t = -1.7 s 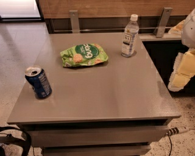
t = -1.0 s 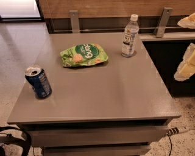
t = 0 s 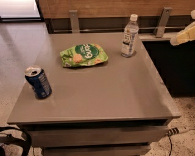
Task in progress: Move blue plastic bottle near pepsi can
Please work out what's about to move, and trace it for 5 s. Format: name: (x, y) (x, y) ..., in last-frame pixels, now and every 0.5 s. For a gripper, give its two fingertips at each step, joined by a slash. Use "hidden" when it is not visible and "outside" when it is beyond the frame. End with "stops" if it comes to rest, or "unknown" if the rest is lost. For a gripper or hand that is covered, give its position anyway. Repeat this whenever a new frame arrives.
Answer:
robot gripper with yellow fingers: (172, 42)/(182, 29) (162, 37)/(170, 28) (156, 35)/(162, 28) (149, 35)/(154, 27) (139, 37)/(144, 27) (133, 38)/(137, 28) (127, 40)/(131, 28) (122, 40)/(126, 29) (121, 37)/(126, 30) (121, 35)/(125, 30) (121, 35)/(125, 30)

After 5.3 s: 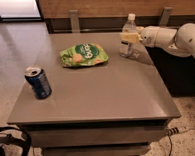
clear plastic bottle with white cap: (128, 37) (129, 33) (130, 31) (124, 34) (115, 42) (104, 53) (92, 60) (83, 67) (75, 74) (71, 74) (68, 74)
robot gripper with yellow fingers: (121, 35)/(125, 30) (121, 32)/(126, 27) (121, 30)/(126, 24) (114, 34)/(119, 27) (104, 42)/(109, 34) (93, 53)/(98, 44) (80, 62)/(86, 52) (71, 69)/(77, 58) (62, 76)/(68, 64) (58, 76)/(64, 64) (55, 76)/(61, 65)

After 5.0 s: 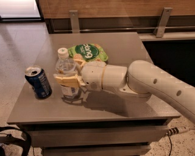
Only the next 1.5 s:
robot gripper with yellow fingers: (55, 76)/(61, 65) (53, 76)/(59, 65) (51, 77)/(57, 64) (49, 79)/(56, 64)

